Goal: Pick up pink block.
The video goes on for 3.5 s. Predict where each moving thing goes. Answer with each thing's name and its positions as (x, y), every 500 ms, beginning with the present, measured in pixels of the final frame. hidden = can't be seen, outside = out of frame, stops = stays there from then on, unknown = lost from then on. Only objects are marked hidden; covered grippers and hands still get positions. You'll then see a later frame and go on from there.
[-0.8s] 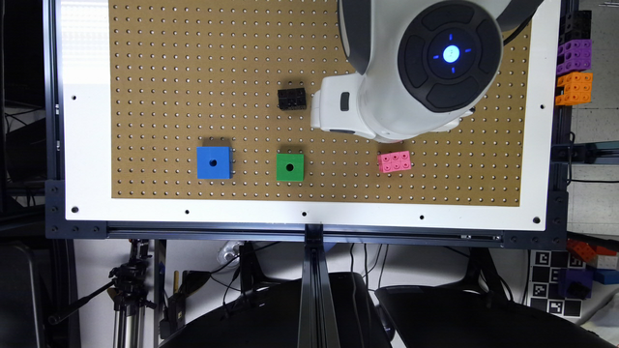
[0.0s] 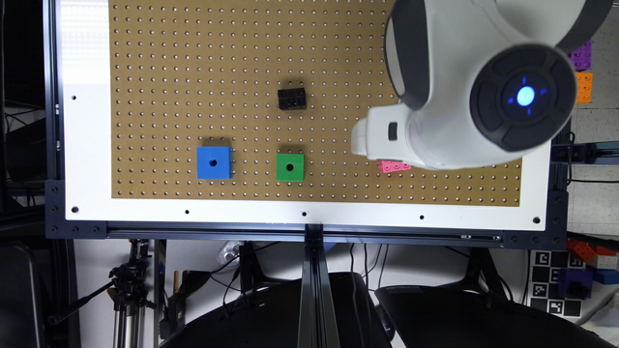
gripper: (279, 162) (257, 169) (260, 193) (258, 209) (261, 224) (259, 225) (260, 224) (257, 201)

